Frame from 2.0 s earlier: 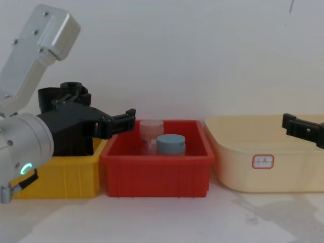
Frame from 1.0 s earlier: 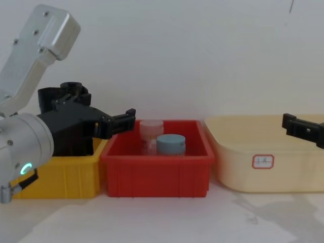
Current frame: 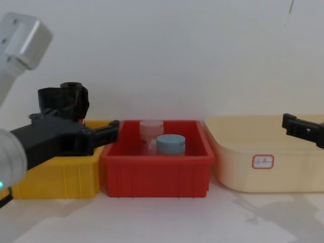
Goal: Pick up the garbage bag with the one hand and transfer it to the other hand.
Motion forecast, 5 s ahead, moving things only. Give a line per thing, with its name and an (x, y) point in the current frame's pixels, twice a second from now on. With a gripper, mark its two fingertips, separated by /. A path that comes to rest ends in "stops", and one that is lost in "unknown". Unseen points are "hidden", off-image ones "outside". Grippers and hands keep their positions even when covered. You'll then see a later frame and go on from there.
black garbage bag roll: (58, 134) (58, 134) (58, 134) (58, 134) (58, 134) (58, 134) (56, 111) (53, 89) (50, 66) (93, 68) (135, 67)
left gripper: (115, 135)/(115, 126) (80, 125)/(80, 117) (63, 112)/(63, 106) (65, 110)/(62, 105) (71, 115)/(59, 109) (76, 119)/(57, 112) (74, 96)/(58, 90) (73, 73)/(59, 67) (71, 51)/(61, 45) (112, 50)/(103, 48) (152, 46)/(145, 46)
right gripper: (285, 121)/(292, 121) (285, 121)/(292, 121) (285, 121)/(292, 121) (285, 121)/(292, 121) (285, 121)/(292, 121) (285, 121)/(292, 121) (273, 110)/(291, 107) (261, 98)/(289, 93) (250, 87)/(288, 79) (233, 98)/(265, 83) (220, 112)/(247, 92)

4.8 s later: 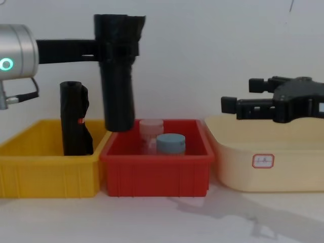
black garbage bag roll: (118, 69) (160, 64) (186, 63) (203, 68) (207, 73) (208, 76) (212, 71) (227, 64) (246, 62) (260, 69) (259, 101)
left gripper: (136, 49)/(129, 49) (177, 41)/(169, 42) (203, 38)/(195, 40) (221, 43)/(212, 44) (227, 48)/(219, 49) (228, 50)/(226, 50) (224, 48)/(230, 47) (204, 36)/(212, 36) (167, 23)/(176, 23) (140, 39)/(146, 40) (130, 72)/(133, 74)
right gripper: (224, 105)/(251, 86) (214, 123)/(241, 102) (207, 126)/(235, 105) (195, 117)/(220, 100) (185, 109)/(206, 97) (180, 103)/(195, 97) (185, 98)/(195, 96) (200, 90)/(209, 89) (221, 87)/(229, 86) (237, 85)/(244, 84) (244, 86)/(248, 86)

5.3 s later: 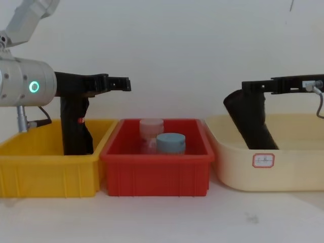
black garbage bag roll: (254, 132) (256, 133) (252, 148) (260, 159) stops
left gripper: (127, 84)/(129, 86) (125, 90)/(127, 91) stops
right gripper: (244, 87)/(248, 87) (245, 88)/(249, 88) (239, 67)/(243, 66) (218, 47)/(223, 47) (188, 71)/(202, 66) (165, 110)/(193, 96) (156, 126)/(184, 114) (153, 131)/(180, 120) (156, 143)/(182, 130) (155, 143)/(176, 132) (154, 131)/(172, 124)

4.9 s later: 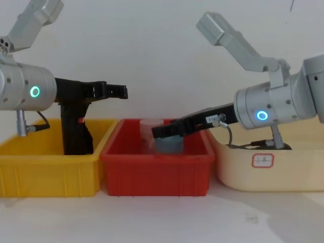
toothpick jar with blue lid: (169, 158) (168, 158) (168, 158) (168, 158) (168, 158) (168, 158) (168, 157) (168, 155) (180, 128) (199, 84) (237, 97)
right gripper: (154, 133)/(171, 126) (156, 123)/(174, 118) (152, 124)/(173, 119) (147, 129)/(175, 120) (147, 135)/(175, 124) (148, 142)/(174, 129) (150, 145)/(170, 133) (153, 144)/(164, 136) (167, 115)/(174, 110) (188, 67)/(195, 66) (225, 67)/(229, 67)

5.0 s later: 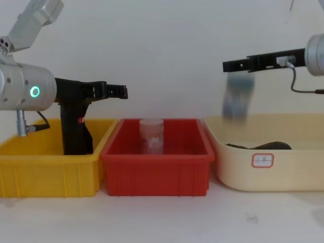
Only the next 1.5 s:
toothpick jar with blue lid: (237, 97) (224, 141) stops
left gripper: (124, 92)/(126, 93) (124, 92)/(126, 93) (134, 87)/(137, 88) (145, 82)/(148, 83)
right gripper: (225, 67)/(229, 67) (230, 72)/(239, 71) (222, 80)/(240, 74) (213, 87)/(240, 77)

